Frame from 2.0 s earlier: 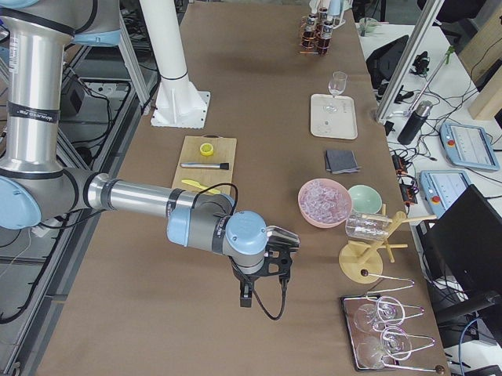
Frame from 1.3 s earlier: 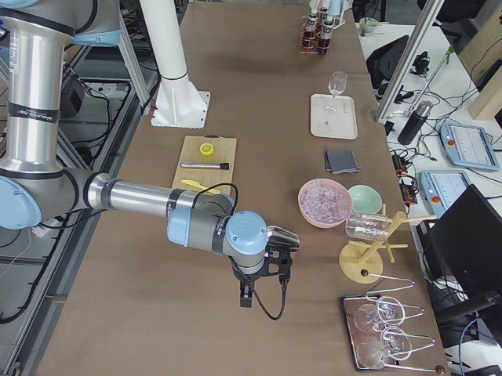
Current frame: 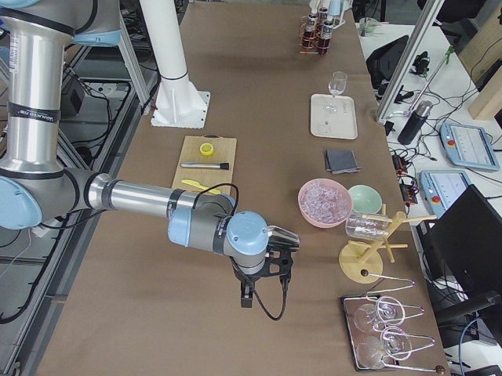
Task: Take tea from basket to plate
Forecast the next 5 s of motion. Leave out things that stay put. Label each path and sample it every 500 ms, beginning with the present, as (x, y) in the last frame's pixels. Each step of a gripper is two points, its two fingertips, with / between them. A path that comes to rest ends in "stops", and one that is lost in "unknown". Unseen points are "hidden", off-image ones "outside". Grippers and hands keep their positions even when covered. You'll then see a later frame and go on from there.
robot's right gripper: (251, 268)/(249, 299) (251, 268)/(249, 299) (251, 268)/(249, 299) (251, 268)/(249, 299) (250, 269)/(248, 300) (250, 269)/(248, 300) (250, 269)/(248, 300) (250, 269)/(248, 300) (252, 267)/(250, 298) (261, 262)/(261, 292) (268, 243)/(273, 271)

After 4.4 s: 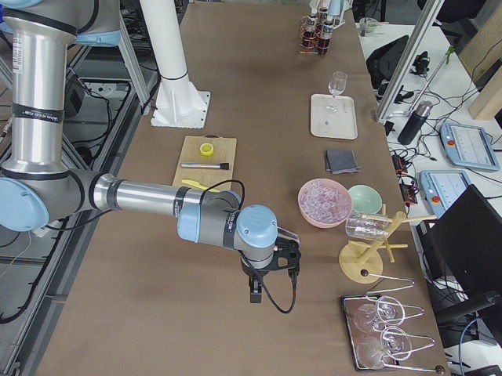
copper wire basket: (315, 34) (315, 34) (315, 34) (315, 34) (312, 33) (309, 31) (304, 33) (286, 61) (276, 77) (267, 89) (259, 102)
tea bottle: (325, 36) (325, 36) (325, 36) (325, 36) (322, 35) (319, 35) (314, 38) (297, 67) (286, 83) (277, 95) (268, 107)
tea bottle: (309, 31) (309, 31) (309, 31) (309, 30) (306, 28) (302, 26) (298, 27) (280, 55) hidden hidden hidden
tea bottle: (321, 26) (321, 26) (321, 26) (321, 26) (319, 23) (318, 20) (315, 20) (299, 48) (288, 63) (278, 74) (268, 86)
robot's left gripper: outside outside outside outside outside outside outside (299, 21)/(294, 21) (284, 43)/(279, 44) (270, 56)/(266, 56) (265, 61)/(260, 61)
robot's right gripper: (259, 263)/(259, 293) (267, 246)/(271, 274) (273, 229)/(281, 255) (283, 191)/(295, 214) (288, 179)/(302, 199) (286, 170)/(299, 191) (285, 152)/(296, 172) (282, 134)/(293, 153) (284, 115)/(299, 130) (279, 104)/(293, 116) (274, 89)/(288, 100)

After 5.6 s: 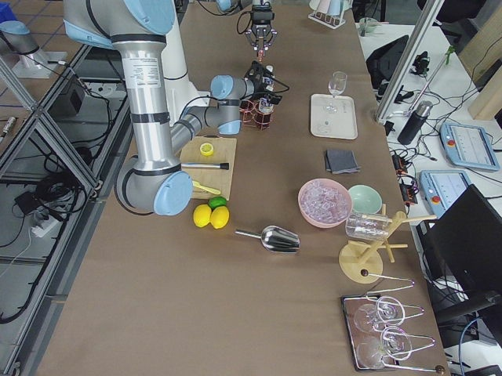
copper wire basket: (256, 104) (255, 104) (255, 104) (255, 104) (256, 104) (259, 104) (261, 104) (259, 103) (259, 101) (266, 94) (274, 84)
tea bottle: (265, 109) (265, 108) (265, 108) (266, 108) (269, 107) (273, 100) (279, 94) (294, 96) (311, 102) (332, 113) (342, 107)
tea bottle: hidden (247, 96) (247, 96) (247, 96) (248, 96) (250, 97) (252, 99) hidden hidden (258, 91) (266, 81)
tea bottle: (267, 87) (267, 87) (267, 87) (266, 87) (266, 87) (267, 88) (267, 89) hidden hidden (276, 83) (284, 73)
robot's left gripper: (263, 62)/(259, 62) (263, 62)/(259, 62) (263, 62)/(259, 62) (263, 62)/(259, 62) (263, 62)/(258, 62) (263, 62)/(258, 62) (263, 62)/(258, 62) (263, 62)/(259, 62) (265, 60)/(261, 60) (271, 56)/(266, 56) (283, 46)/(278, 46)
robot's right gripper: (264, 86)/(277, 97) (260, 86)/(273, 97) (262, 84)/(275, 95) (267, 88)/(276, 95) (271, 88)/(276, 92) (273, 81)/(278, 84) (281, 70)/(286, 73) (290, 56)/(295, 60) (315, 77)/(321, 81) (340, 91)/(346, 94) (348, 86)/(353, 90)

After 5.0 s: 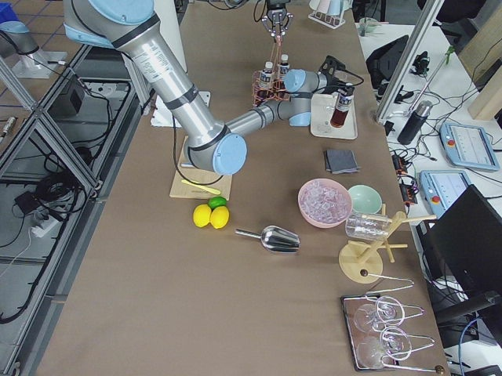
copper wire basket: (272, 86) (287, 67) (298, 52) (304, 43) (310, 34) (314, 30) stops
tea bottle: (342, 107) (337, 109) (333, 111) stops
tea bottle: (264, 82) (280, 63) (292, 48) (297, 39) (302, 29) (306, 25) stops
tea bottle: (282, 75) (295, 55) (305, 40) (311, 32) (316, 24) (320, 21) (321, 25) stops
robot's left gripper: (282, 47)/(277, 48) (298, 26)/(293, 27) (310, 9)/(306, 10) outside outside outside outside stops
robot's right gripper: (349, 86)/(354, 90) (343, 89)/(348, 93) (339, 91)/(343, 95) (335, 89)/(345, 97) (333, 87)/(345, 97) (324, 71)/(336, 82) (316, 85)/(323, 99) (313, 141)/(315, 157) (290, 183)/(293, 203) (262, 228)/(261, 257) (262, 242)/(261, 270)

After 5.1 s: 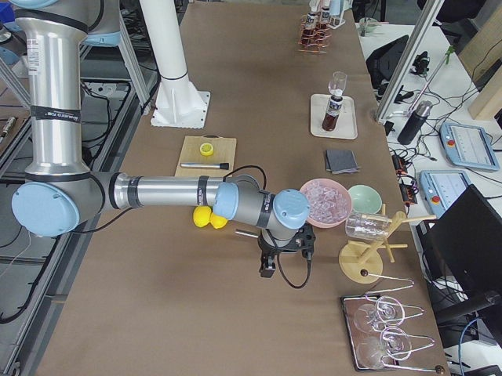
robot's left gripper: outside outside outside outside outside outside outside outside/(275, 0) stops
robot's right gripper: (263, 242)/(263, 270) (266, 243)/(267, 270) (266, 244)/(267, 271) (268, 247)/(269, 275) (268, 251)/(267, 280) stops

